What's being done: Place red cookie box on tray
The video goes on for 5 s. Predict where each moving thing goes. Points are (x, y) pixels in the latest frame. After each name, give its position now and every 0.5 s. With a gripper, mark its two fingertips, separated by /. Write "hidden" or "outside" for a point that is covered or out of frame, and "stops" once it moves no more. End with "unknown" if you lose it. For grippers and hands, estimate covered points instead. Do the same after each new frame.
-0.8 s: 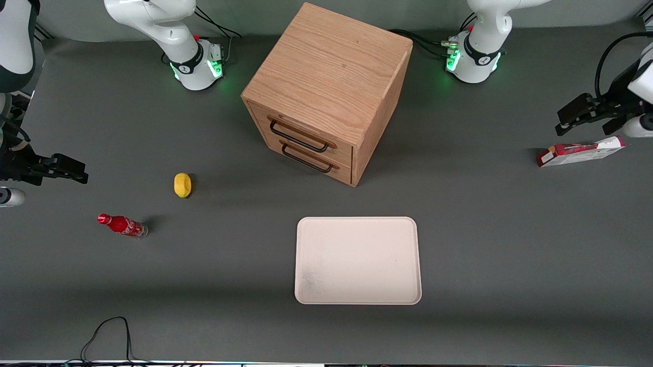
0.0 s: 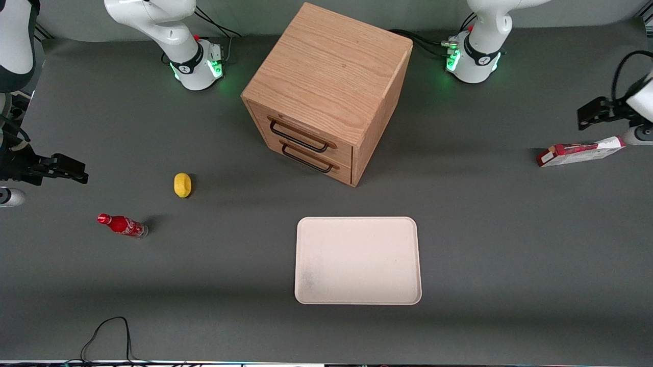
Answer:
red cookie box: (581, 152) (581, 152) (581, 152) (581, 152) (581, 152) (578, 152) (577, 156) (559, 171) (541, 186) (464, 228) (422, 247)
gripper: (581, 127)/(629, 127) (633, 122)/outside (613, 122)/(636, 147) (587, 135)/(604, 159) (578, 136)/(592, 158) (580, 147)/(583, 152) (588, 151)/(588, 152) (585, 165)/(586, 165) (549, 183)/(550, 183) (466, 228)/(467, 228) (421, 252)/(422, 252)

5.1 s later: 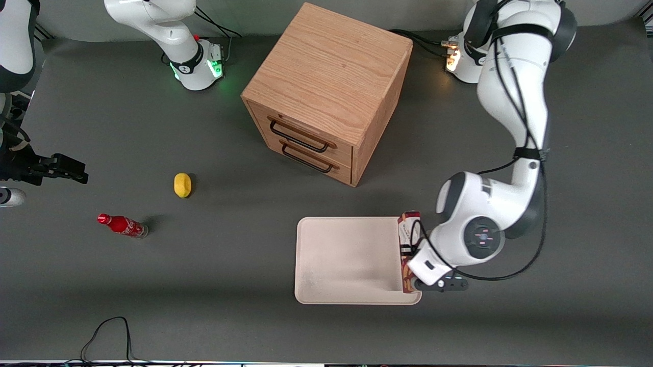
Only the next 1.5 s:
gripper: (413, 253)/(414, 253) (409, 256)/(410, 256) (406, 260)/(426, 261) (461, 249)/(496, 245)

